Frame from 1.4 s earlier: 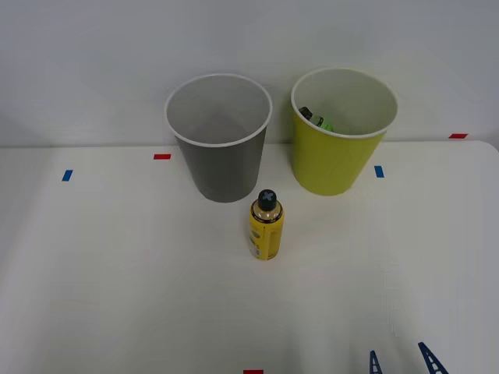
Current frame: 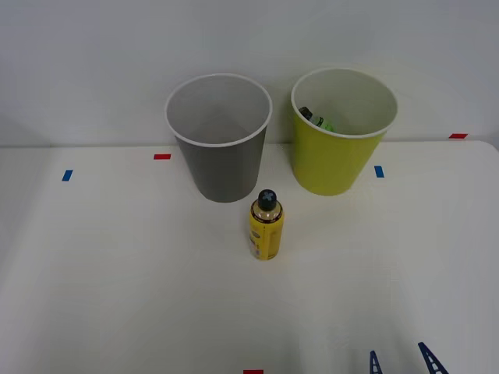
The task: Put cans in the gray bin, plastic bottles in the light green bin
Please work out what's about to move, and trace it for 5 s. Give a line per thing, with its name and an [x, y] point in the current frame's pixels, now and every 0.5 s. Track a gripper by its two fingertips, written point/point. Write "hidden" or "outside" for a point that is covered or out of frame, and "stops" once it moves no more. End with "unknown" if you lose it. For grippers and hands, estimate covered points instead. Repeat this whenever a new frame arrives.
robot's right gripper: [376, 355]/[419, 347] [376, 355]/[419, 347] [376, 355]/[419, 347] [376, 355]/[419, 347] [373, 359]/[416, 352] [354, 345]/[393, 332] [325, 319]/[375, 301] [297, 292]/[348, 269] [271, 262]/[320, 240] [248, 231]/[295, 211] [237, 218]/[283, 198]

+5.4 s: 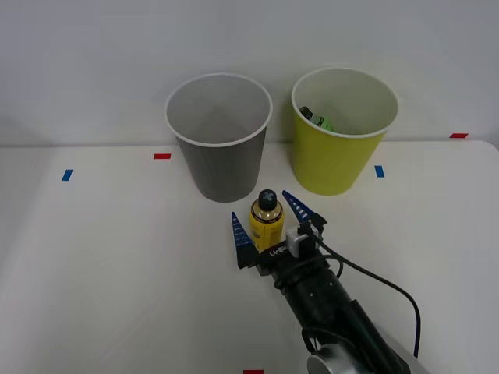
yellow plastic bottle with black cap: [266, 227] [266, 227] [268, 226] [272, 229] [288, 221] [321, 194] [356, 155] [392, 86] [402, 35] [399, 32] [391, 40]
robot's right gripper: [236, 214]/[282, 194] [237, 214]/[283, 194] [248, 209]/[274, 198] [256, 206]/[266, 202] [269, 213]/[279, 209] [307, 193]/[318, 191] [352, 133]/[362, 133] [396, 46]/[404, 50] outside outside/[416, 3] [389, 2]/[399, 5]

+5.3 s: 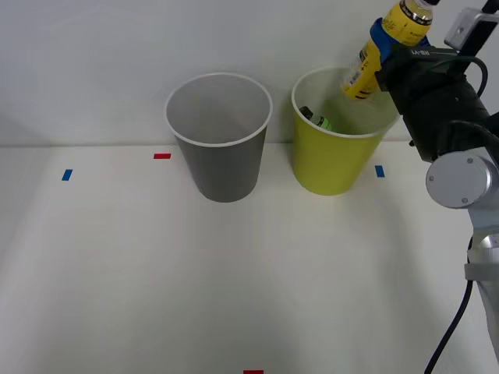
yellow plastic bottle with black cap: [388, 45] [377, 78] [366, 109] [357, 124] [349, 140] [344, 148] stops
robot's right gripper: [386, 18]/[397, 19] [379, 25]/[389, 25] [361, 15]/[406, 21] [354, 13]/[404, 20] [376, 39]/[431, 43] [413, 127]/[472, 130] [414, 197]/[476, 198] [409, 252]/[479, 251] [402, 274]/[472, 268] [392, 297]/[457, 296] [381, 341]/[441, 338]

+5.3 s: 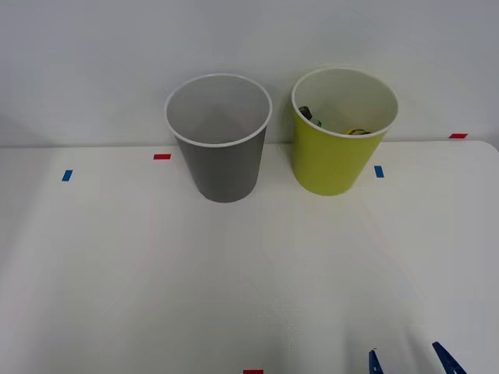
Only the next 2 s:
robot's right gripper: [375, 355]/[433, 347] outside/[424, 372] outside outside outside

